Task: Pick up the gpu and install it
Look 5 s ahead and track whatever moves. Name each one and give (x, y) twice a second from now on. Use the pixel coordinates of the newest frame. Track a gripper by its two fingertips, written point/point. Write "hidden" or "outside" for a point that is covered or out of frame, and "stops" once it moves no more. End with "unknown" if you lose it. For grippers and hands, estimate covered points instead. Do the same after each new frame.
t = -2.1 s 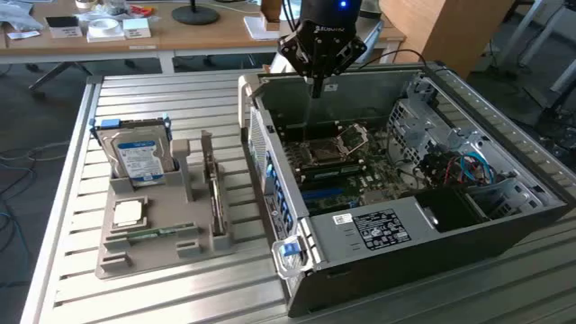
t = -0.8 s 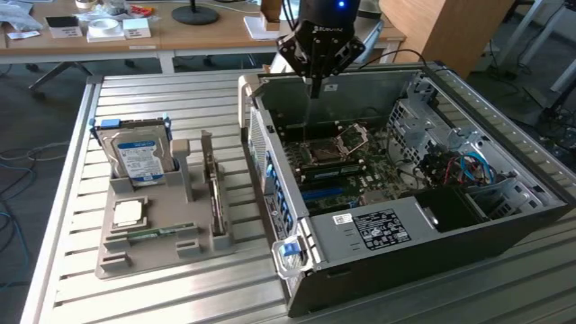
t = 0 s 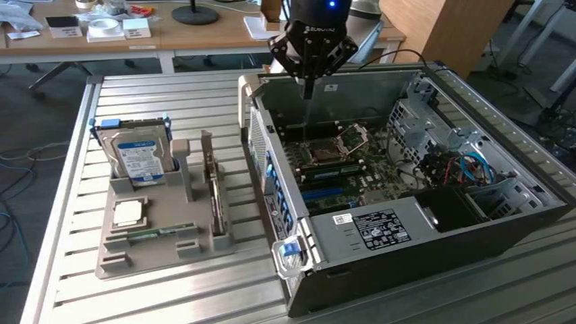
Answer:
gripper: (305, 95)/(305, 95) (301, 95)/(300, 95) (296, 96)/(295, 96) (290, 97)/(289, 97) (282, 97)/(282, 97) (275, 98)/(275, 98) (267, 99)/(267, 99) (260, 100)/(259, 100) (251, 101)/(251, 101) (243, 102)/(243, 102) (234, 104)/(234, 104)

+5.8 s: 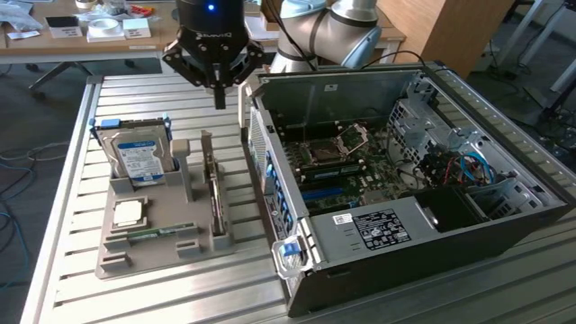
gripper: (220, 106)/(220, 106) (213, 107)/(212, 107) (205, 108)/(205, 108) (201, 108)/(201, 109) (201, 108)/(201, 109) (201, 108)/(201, 109) (201, 110)/(201, 110) (201, 113)/(201, 113) (202, 117)/(201, 117) (202, 123)/(202, 123) (203, 128)/(202, 128)

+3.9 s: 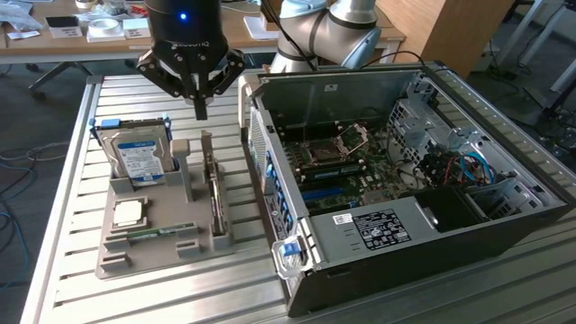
gripper: (202, 116)/(201, 116) (202, 121)/(202, 121) (203, 127)/(202, 127) (203, 133)/(203, 133) (204, 136)/(203, 136) (203, 136)/(203, 136) (203, 136)/(203, 136) (204, 136)/(203, 136) (211, 135)/(195, 137) (215, 135)/(191, 137) (215, 137)/(191, 139)

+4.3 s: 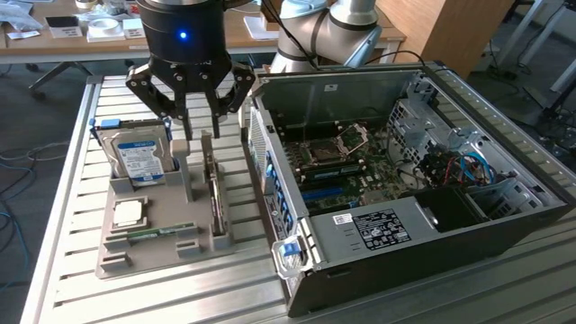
gripper: (215, 135)/(191, 137) (215, 135)/(191, 137) (216, 140)/(192, 142) (216, 144)/(193, 147) (217, 148)/(193, 150) (217, 148)/(193, 151) (217, 151)/(194, 153) (217, 155)/(194, 157) (217, 155)/(194, 157) (217, 158)/(195, 161) (218, 162)/(196, 164)

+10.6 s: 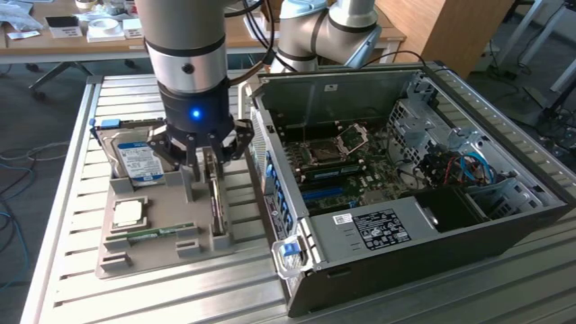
gripper: (220, 175)/(199, 177) (221, 176)/(201, 179) (222, 179)/(201, 181) (222, 181)/(201, 183) (223, 184)/(203, 186) (225, 185)/(205, 187) (226, 188)/(206, 191) stops

